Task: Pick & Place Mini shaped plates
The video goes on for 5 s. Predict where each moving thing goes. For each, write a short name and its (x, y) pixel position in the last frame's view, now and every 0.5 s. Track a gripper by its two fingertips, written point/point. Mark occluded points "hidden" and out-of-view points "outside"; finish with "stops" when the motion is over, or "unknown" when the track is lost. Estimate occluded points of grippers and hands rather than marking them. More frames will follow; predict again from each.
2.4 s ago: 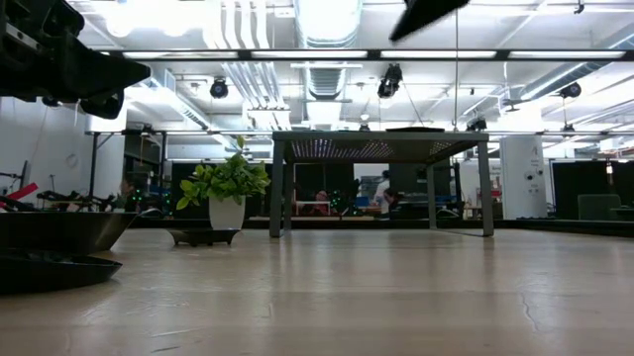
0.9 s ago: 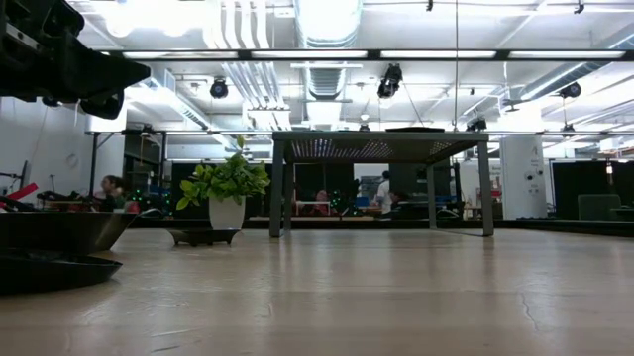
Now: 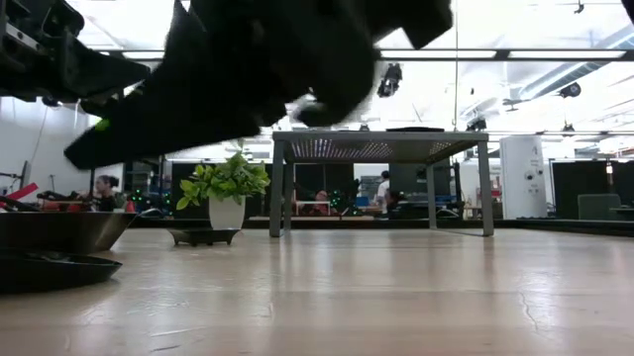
shallow black plate: (40, 272) (40, 272) (40, 272) (29, 271) (22, 271) (26, 271) (37, 271) (56, 265) (92, 171) (197, 60) (323, 53)
robot's right gripper: (83, 167)/(91, 162) (91, 158)/(101, 161) (80, 218)/(92, 218) (62, 249)/(76, 247) (58, 240)/(72, 241) (66, 247)/(73, 248) (77, 255)/(78, 255) (94, 223)/(94, 223) (126, 155)/(126, 155) (211, 55)/(211, 55) (345, 52)/(345, 52)

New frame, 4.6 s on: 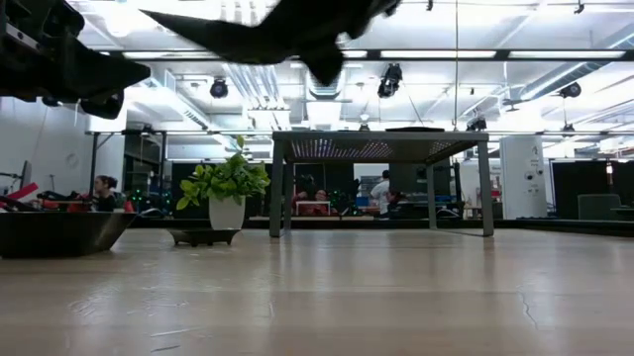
shallow black plate: (218, 38) (349, 56) (415, 91) (416, 121) (414, 123) stops
robot's left gripper: (145, 73)/(145, 73) (145, 73)/(145, 73) (145, 73)/(145, 73) (145, 73)/(145, 73) (145, 73)/(145, 73) (145, 73)/(145, 73) (145, 73)/(145, 73) (145, 73)/(145, 73) (149, 71)/(149, 71) (144, 1)/(144, 1) outside
robot's right gripper: (241, 51)/(241, 51) (364, 58)/(364, 58) (429, 89)/(429, 89) (432, 115)/(432, 115) (429, 119)/(429, 119) (428, 118)/(431, 120) (431, 91)/(434, 97) (474, 47)/(470, 55) (499, 36)/(491, 44) (495, 5)/(487, 15) outside

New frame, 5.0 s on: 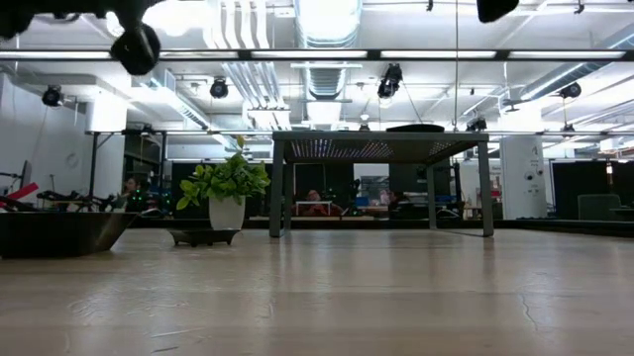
angular black bowl: (59, 233) (59, 233) (59, 233) (59, 233) (59, 233) (105, 178) (320, 9) (374, 24) (399, 42) (409, 23) (412, 31)
robot's left gripper: outside (205, 63)/(206, 45) (71, 163)/(60, 152) (81, 169)/(69, 162) (76, 197)/(67, 193) (101, 142)/(101, 142) outside outside outside outside outside

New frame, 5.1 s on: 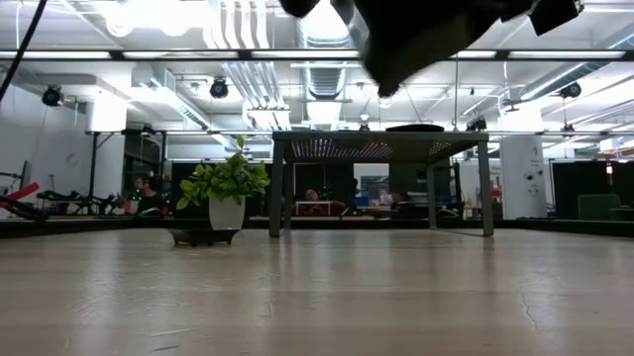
angular black bowl: (412, 33) (388, 70) (401, 76) (409, 84) (410, 113) (409, 122) hidden hidden hidden hidden hidden
robot's right gripper: outside (396, 63)/(396, 63) (415, 59)/(415, 59) (410, 69)/(410, 69) (406, 111)/(406, 111) (404, 121)/(404, 121) (408, 120)/(410, 119) (397, 98)/(403, 99) (394, 70)/(395, 74) (398, 73)/(395, 78) (388, 60)/(385, 68)

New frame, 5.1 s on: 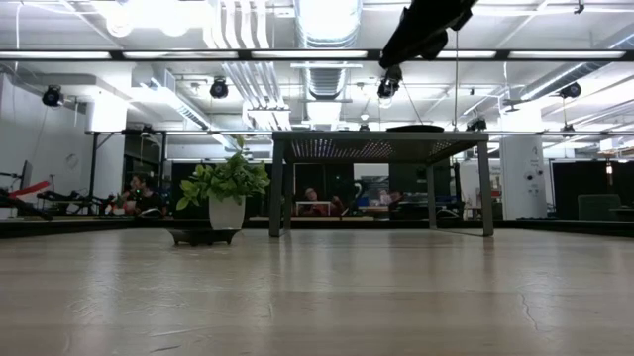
flared black bowl: hidden hidden hidden hidden hidden hidden (126, 37) (240, 9) (267, 4) (292, 4) (306, 3)
robot's right gripper: (386, 58)/(383, 67) (384, 58)/(382, 65) (376, 50)/(375, 58) (376, 51)/(374, 57) (379, 57)/(377, 63) (384, 62)/(381, 65) outside outside outside outside outside

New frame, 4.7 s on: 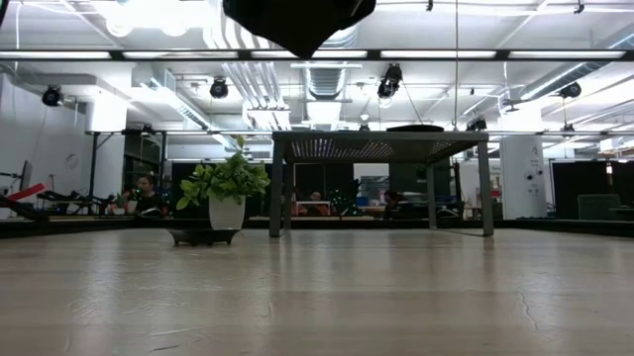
flared black bowl: (297, 5) (312, 1) (358, 27) (403, 52) (415, 85) (412, 115) (410, 121) hidden hidden hidden hidden
robot's left gripper: outside outside outside outside outside outside outside outside outside outside (279, 7)/outside
robot's right gripper: outside outside (335, 64)/(335, 64) (384, 57)/(384, 57) (399, 86)/(399, 86) (398, 118)/(398, 118) (398, 125)/(398, 125) (395, 126)/(398, 124) (391, 107)/(396, 109) (389, 70)/(392, 75) (404, 75)/(403, 81)

